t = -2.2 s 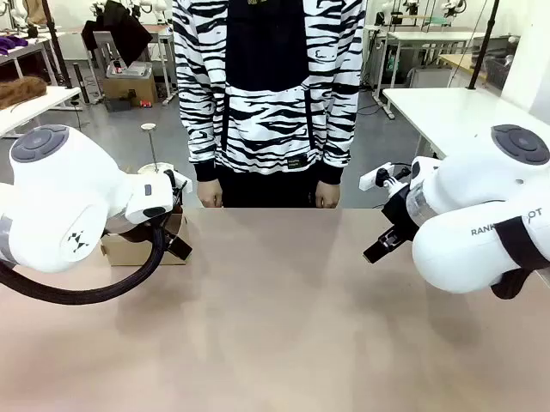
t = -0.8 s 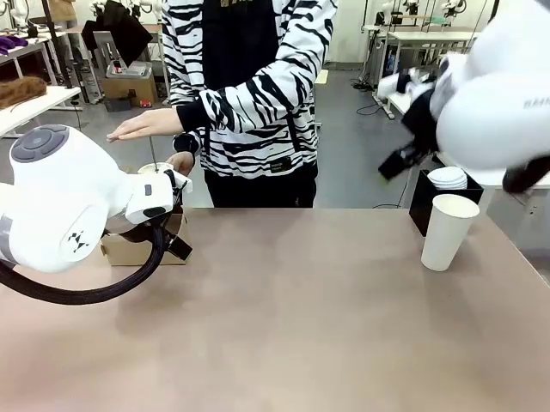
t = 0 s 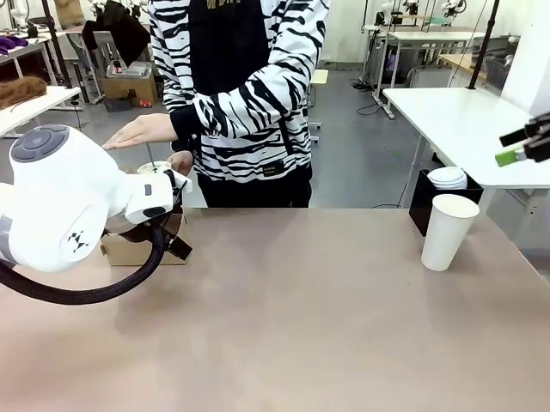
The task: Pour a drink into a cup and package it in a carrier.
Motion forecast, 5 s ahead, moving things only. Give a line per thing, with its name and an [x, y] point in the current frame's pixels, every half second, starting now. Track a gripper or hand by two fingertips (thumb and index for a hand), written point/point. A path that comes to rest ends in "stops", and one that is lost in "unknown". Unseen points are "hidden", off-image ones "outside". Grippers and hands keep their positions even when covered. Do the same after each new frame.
glass French press: [162, 189] [162, 189] [162, 189] [162, 189] [162, 189] [162, 189] [163, 188] [169, 175] [178, 124] [182, 115] [186, 106]
white paper cup: [448, 232] [448, 232] [448, 232] [448, 232] [448, 232] [448, 232] [448, 232] [447, 232] [444, 229] [434, 221] [425, 212]
hand on the left: [168, 163]/[173, 176] [168, 163]/[173, 176] [168, 163]/[173, 176] [168, 163]/[173, 176] [169, 165]/[173, 177] [169, 166]/[173, 177] [170, 166]/[173, 177] [172, 148]/[172, 161] [170, 89]/[165, 104] [173, 81]/[167, 98] [176, 73]/[170, 92]
hand on the right: [125, 138]/[103, 147] [127, 142]/[105, 150] [130, 148]/[110, 156] [133, 152]/[113, 159] [139, 159]/[120, 164] [145, 164]/[126, 167] [150, 164]/[132, 167] [153, 140]/[139, 147] [169, 82]/[153, 83] [178, 74]/[159, 72] [186, 65]/[166, 60]
robot's right gripper: [499, 143]/[495, 159] [499, 154]/[496, 170] [527, 161]/[527, 177] [533, 194]/[538, 220] [490, 228]/[497, 251] [487, 229]/[493, 251] [472, 219]/[472, 238] [456, 224]/[456, 243] [441, 223]/[441, 242] [429, 223]/[430, 236] [429, 223]/[430, 236]

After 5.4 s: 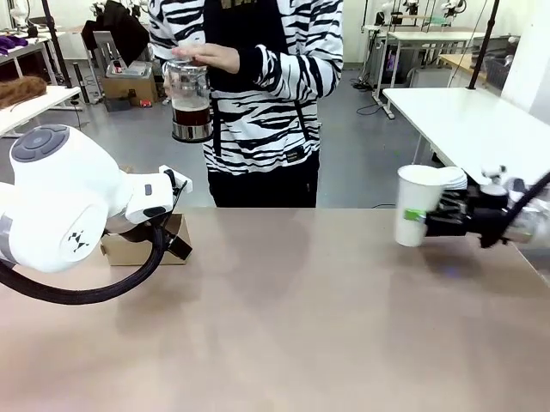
glass French press: [190, 100] [219, 99] [253, 111] [285, 130] [295, 149] [297, 152] [299, 150] [301, 148] [300, 154] [277, 164] [223, 175]
white paper cup: [417, 205] [356, 194] [334, 193] stops
hand on the left: [179, 67]/[172, 88] [205, 67]/[202, 86] [240, 80]/[238, 96] [276, 100]/[272, 114] [302, 113]/[294, 128] [311, 115]/[301, 131] [316, 114]/[306, 128] [318, 111]/[310, 127] [299, 122]/[294, 138] [266, 135]/[264, 151] [219, 145]/[218, 160]
hand on the right: [193, 58]/[172, 51] [230, 58]/[213, 49] [266, 72]/[251, 63] [297, 91]/[283, 83] [306, 107]/[321, 123] [309, 110]/[330, 133] [314, 113]/[335, 138] [317, 113]/[338, 139] [303, 107]/[322, 128] [272, 111]/[283, 126] [220, 133]/[218, 142]
robot's right gripper: [411, 204]/[409, 217] [341, 189]/[335, 198] [329, 189]/[322, 198] stops

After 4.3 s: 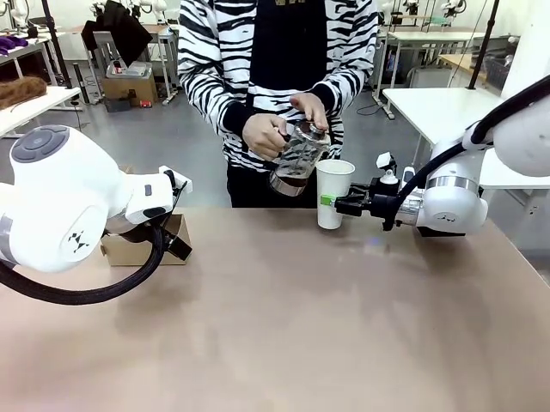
glass French press: [299, 160] [245, 171] [191, 182] [158, 189] stops
white plastic cup lid: hidden hidden hidden hidden hidden hidden [381, 103] [353, 141] [336, 167] stops
hand on the left: [284, 130]/[282, 147] [238, 141]/[236, 156] [191, 151]/[191, 166] [174, 164]/[171, 176] [228, 180]/[224, 188] [299, 191]/[297, 200] [313, 205]/[316, 219] [318, 214]/[320, 227] [322, 216]/[320, 227] stops
hand on the right: [292, 102]/[309, 119] [241, 124]/[244, 136] [190, 146]/[179, 152] [215, 146]/[206, 154] [353, 138]/[360, 153] [437, 155]/[446, 170] [394, 126]/[410, 132] [340, 136]/[352, 147] [324, 157]/[335, 176] [321, 161]/[345, 178] [320, 159]/[345, 173]

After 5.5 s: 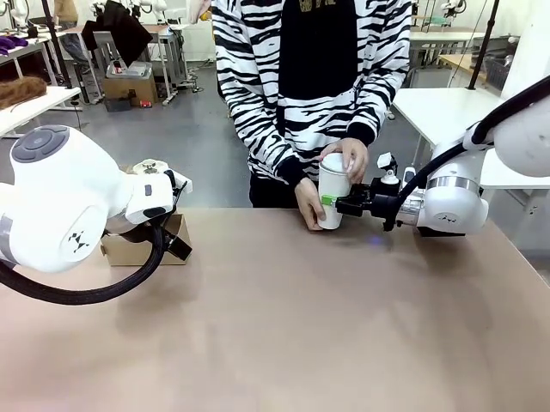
glass French press: [158, 189] [158, 189] [158, 189] [158, 189] [158, 189] [173, 186] [257, 163] [364, 121] [427, 101] [451, 93] [461, 90]
hand on the left: [324, 218]/[322, 228] [324, 218]/[323, 228] [325, 217]/[323, 228] [276, 199]/[278, 209] [191, 172]/[185, 175] [175, 155]/[176, 168] [253, 132]/[247, 145] [352, 105]/[348, 119] [418, 90]/[414, 101] [444, 83]/[441, 94] [454, 78]/[451, 89]
hand on the right: [318, 158]/[345, 169] [316, 161]/[335, 173] [314, 165]/[324, 178] [331, 159]/[344, 172] [339, 167]/[347, 178] [339, 172]/[345, 182] [336, 158]/[341, 167] outside outside outside outside

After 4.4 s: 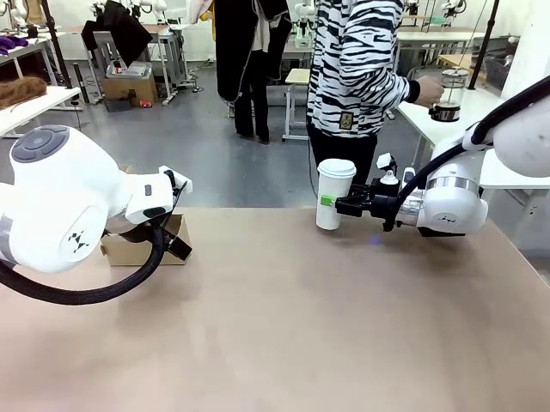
glass French press: [449, 94] [458, 89] [472, 95] [478, 98] [480, 100] [480, 100] [480, 100] [480, 100] [480, 100] [480, 100] hidden
white paper cup: [333, 195] [333, 195] [333, 195] [333, 195] [333, 195] [333, 195] [333, 195] [333, 195] [333, 195] [333, 195] [339, 169]
white plastic cup lid: [337, 168] [337, 168] [337, 168] [337, 168] [337, 168] [337, 168] [337, 168] [337, 168] [337, 168] [337, 168] [344, 138]
hand on the left: [443, 84]/[439, 95] [450, 76]/[448, 88] [467, 84]/[464, 95] [473, 88]/[470, 99] [457, 100]/[453, 109] [396, 125]/[391, 132] [340, 133]/[335, 137] [309, 130]/[305, 134] [282, 131]/[278, 134] [258, 136]/[254, 140] [256, 139]/[253, 143]
hand on the right: outside outside outside outside outside [375, 119]/[378, 124] [375, 121]/[377, 126] [365, 125]/[366, 130] [349, 130]/[350, 134] [338, 132]/[340, 136] [336, 133]/[339, 138]
robot's right gripper: [329, 191]/[322, 200] [329, 191]/[322, 200] [329, 191]/[322, 200] [329, 191]/[322, 200] [329, 191]/[322, 200] [329, 191]/[322, 200] [329, 191]/[322, 200] [329, 191]/[322, 200] [329, 191]/[322, 200] [329, 191]/[322, 200] [332, 180]/[324, 188]

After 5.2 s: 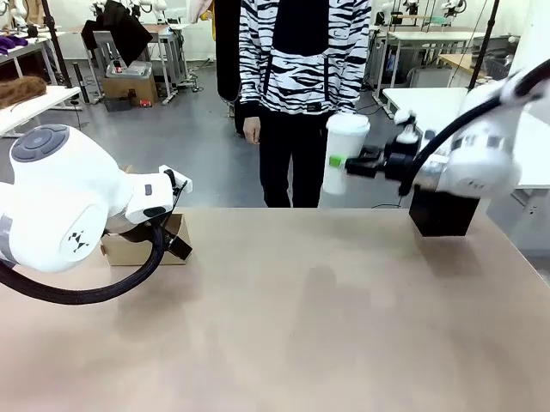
white paper cup: [343, 155] [377, 110] [389, 98] stops
white plastic cup lid: [348, 124] [383, 64] [395, 47] [391, 54] stops
hand on the left: [258, 140]/[254, 143] [236, 150]/[232, 153] [220, 162]/[217, 166] [230, 170]/[226, 174] [245, 175]/[241, 179] [244, 183]/[241, 187] [235, 196]/[231, 200] [230, 204]/[225, 208] [232, 205]/[227, 209] [238, 204]/[233, 209] [249, 201]/[244, 205]
hand on the right: [336, 134]/[339, 139] [324, 147]/[326, 151] [314, 152]/[318, 156] [327, 161]/[331, 166] [340, 179]/[341, 184] [341, 184]/[341, 189] [335, 185]/[335, 191] [334, 191]/[333, 196] [337, 199]/[336, 204] [337, 199]/[336, 204] [343, 197]/[342, 202]
robot's left gripper: [187, 257]/[153, 237] [187, 257]/[153, 237] [187, 257]/[153, 237] [187, 257]/[153, 237] [186, 255]/[153, 236] [170, 219]/[128, 204] [140, 158]/[89, 151] [140, 169]/[96, 167] [140, 175]/[110, 176] [132, 179]/[125, 179] [131, 181]/[130, 181]
robot's right gripper: [338, 152]/[330, 160] [369, 98]/[362, 109] [375, 101]/[369, 113] stops

